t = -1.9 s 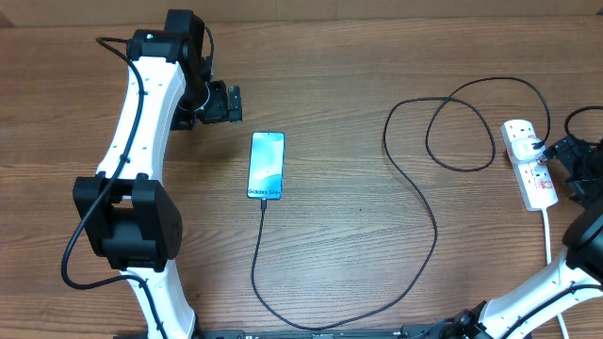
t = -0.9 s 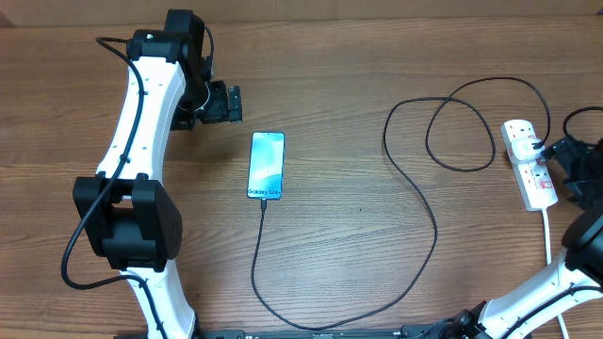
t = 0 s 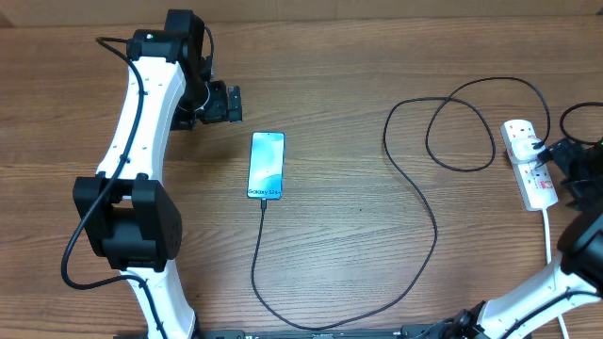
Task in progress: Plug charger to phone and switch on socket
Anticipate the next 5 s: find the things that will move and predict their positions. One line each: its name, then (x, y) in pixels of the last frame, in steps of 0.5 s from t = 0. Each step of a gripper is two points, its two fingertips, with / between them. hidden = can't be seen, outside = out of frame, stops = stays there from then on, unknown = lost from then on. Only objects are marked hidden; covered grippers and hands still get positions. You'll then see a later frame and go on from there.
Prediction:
robot's left gripper: (193, 127)/(238, 120) (193, 127)/(238, 120) (193, 127)/(238, 120) (193, 127)/(238, 120) (193, 127)/(238, 120) (193, 127)/(238, 120) (184, 112)/(233, 104) (190, 101)/(247, 100) (183, 117)/(240, 116) (198, 98)/(255, 99) (219, 107)/(269, 112)
robot's right gripper: (541, 169)/(572, 204) (538, 139)/(574, 175) stops

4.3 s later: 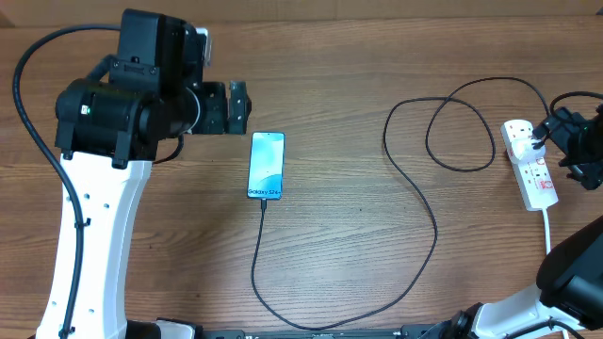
robot's left gripper: (189, 105)/(246, 104) (211, 93)/(266, 97) (223, 142)/(269, 148) (222, 186)/(263, 191) (213, 208)/(254, 210) (183, 202)/(229, 203) (170, 199)/(219, 200) stops
robot's right gripper: (536, 139)/(573, 174) (536, 139)/(573, 173) (536, 139)/(573, 173) (536, 138)/(572, 173) (536, 139)/(572, 173) (536, 139)/(572, 173) (536, 138)/(572, 173) (536, 139)/(572, 173) (529, 128)/(569, 161) (476, 103)/(525, 126) (437, 124)/(483, 137)

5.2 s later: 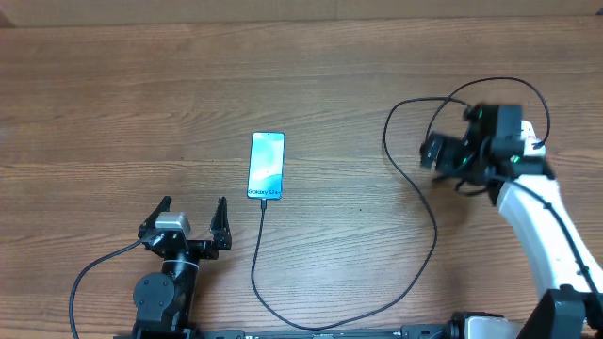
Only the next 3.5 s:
robot's right gripper: (422, 155)/(464, 165) (414, 181)/(453, 188) (413, 203)/(451, 209) (417, 203)/(456, 208) (415, 196)/(457, 194) (417, 196)/(461, 187) stops

